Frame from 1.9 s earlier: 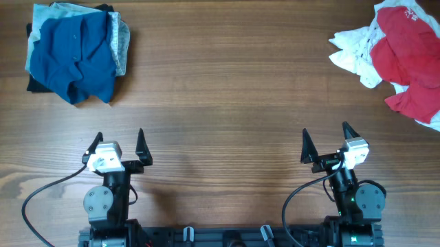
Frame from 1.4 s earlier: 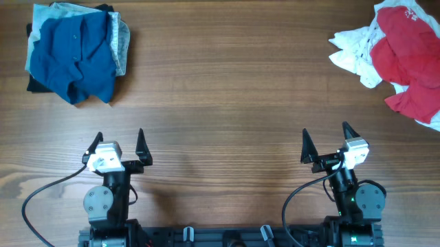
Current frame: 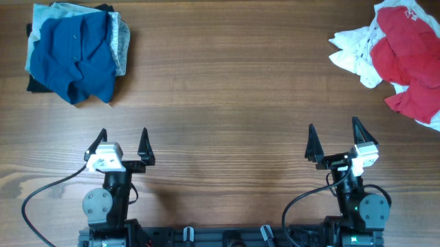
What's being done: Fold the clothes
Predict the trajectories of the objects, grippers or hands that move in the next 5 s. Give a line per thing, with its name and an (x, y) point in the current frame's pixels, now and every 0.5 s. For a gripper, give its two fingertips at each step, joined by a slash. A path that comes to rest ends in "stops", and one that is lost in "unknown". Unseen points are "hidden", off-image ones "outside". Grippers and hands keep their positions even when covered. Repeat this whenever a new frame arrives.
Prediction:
robot's left gripper: (105, 129)/(143, 129) (103, 123)/(141, 123) (114, 95)/(149, 89) (139, 91)/(166, 83) (178, 84)/(209, 86) (184, 91)/(216, 96) (184, 90)/(215, 95) (185, 87)/(216, 92) stops
robot's right gripper: (312, 125)/(352, 117) (313, 103)/(354, 93) (296, 62)/(328, 54) (302, 51)/(333, 48) (426, 57)/outside outside (434, 97)/outside (436, 102)/(439, 107) (435, 101)/outside (437, 106)/outside outside

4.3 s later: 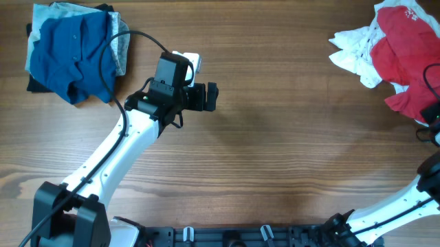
red t-shirt: (411, 63) (412, 61) (410, 54) (313, 65) (246, 79) (238, 83) (243, 85) stops
robot's left gripper: (185, 87)/(216, 92) (185, 86)/(216, 91) (186, 80)/(218, 85) (146, 61)/(181, 60) (128, 66)/(163, 61) (160, 70)/(195, 72) (160, 71)/(192, 68) (144, 74)/(175, 66) stops
robot's right gripper: (435, 104)/outside outside outside (304, 23)/(304, 23) (251, 54)/(251, 54) (330, 38)/(331, 38) (290, 62)/(307, 64) (249, 89)/(263, 90) (243, 91)/(257, 94) (248, 83)/(256, 85) (253, 84)/(253, 84)

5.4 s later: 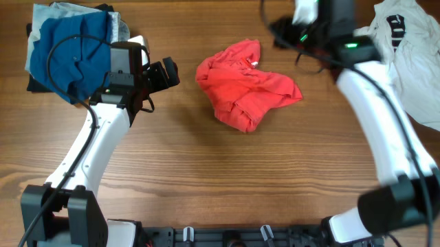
red t-shirt: (243, 85) (243, 85) (243, 85) (243, 85) (243, 85) (243, 85) (243, 85) (243, 85) (252, 83) (276, 65) (290, 48)
robot's left gripper: (144, 75)/(175, 67) (148, 70)/(179, 64) (147, 75)/(179, 69) (147, 75)/(179, 69) (147, 75)/(179, 69) (147, 75)/(179, 69) (147, 75)/(179, 69) (147, 75)/(179, 69) (147, 73)/(179, 67) (147, 69)/(179, 64) (153, 60)/(186, 58)
robot's right gripper: (271, 23)/(271, 23) (272, 38)/(295, 39) (236, 82)/(256, 83) (238, 86)/(256, 82) (251, 81)/(251, 81) (249, 83)/(266, 84) (249, 94)/(265, 95) (254, 88)/(255, 88) (275, 64)/(275, 64) outside outside

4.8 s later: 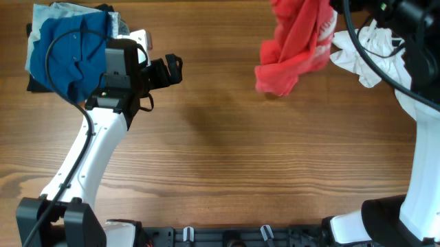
red t-shirt: (297, 43) (280, 56) (293, 93) (299, 108) (292, 93) (292, 89) (292, 91) (292, 91) (281, 93) (271, 94) (260, 95)
robot's left gripper: (150, 66)/(181, 61) (155, 58)/(187, 58) (155, 59)/(187, 59) (155, 59)/(187, 59) (154, 60)/(187, 60) (166, 63)/(198, 65) (229, 80)/(255, 101) (240, 88)/(261, 111) (245, 90)/(257, 103) (244, 95)/(244, 95) (162, 80)/(176, 79)
robot's right gripper: outside outside (362, 3)/(362, 3) outside (292, 10)/(293, 10) outside (325, 3)/(352, 16) (326, 6)/(353, 20) (324, 11)/(352, 24) (324, 13)/(352, 26) (319, 24)/(347, 37)

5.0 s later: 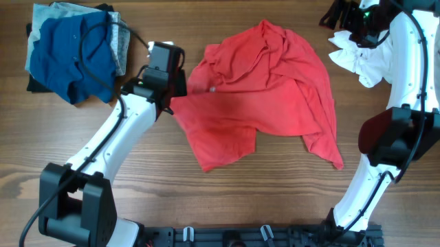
red t-shirt: (260, 95) (260, 95) (260, 95) (260, 95) (260, 95) (257, 96) (245, 101) (236, 110) stops
robot's left gripper: (162, 80)/(176, 79) (171, 75)/(203, 77) (194, 81)/(221, 92) (196, 91)/(222, 101) (197, 91)/(223, 100) (196, 92)/(223, 96) (175, 102)/(200, 94) (148, 107)/(178, 98) (172, 85)/(203, 92) (184, 88)/(205, 99) (188, 89)/(200, 95)
robot's right gripper: (319, 24)/(347, 37) (314, 36)/(343, 48) (311, 31)/(340, 43) stops

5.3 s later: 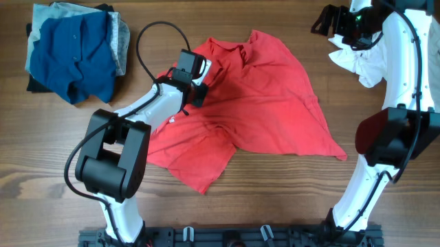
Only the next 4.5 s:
red t-shirt: (236, 110) (231, 106) (224, 102) (225, 104) (225, 104) (225, 104) (225, 104) (226, 103) (230, 102) (233, 101)
robot's left gripper: (190, 87)/(190, 88) (179, 20)/(179, 20) (144, 9)/(147, 9) (135, 43)/(167, 43) (130, 40)/(167, 36) (132, 46)/(168, 42) (132, 46)/(168, 42) (132, 46)/(168, 42) (132, 45)/(168, 42) (153, 30)/(185, 33)
robot's right gripper: (312, 30)/(341, 40) (312, 30)/(341, 40) (313, 23)/(342, 32) (285, 4)/outside (241, 37)/(266, 32) (250, 34)/(266, 31) (258, 38)/(259, 38) (278, 35)/(279, 35) (329, 31)/(339, 34) (316, 13)/(339, 18)

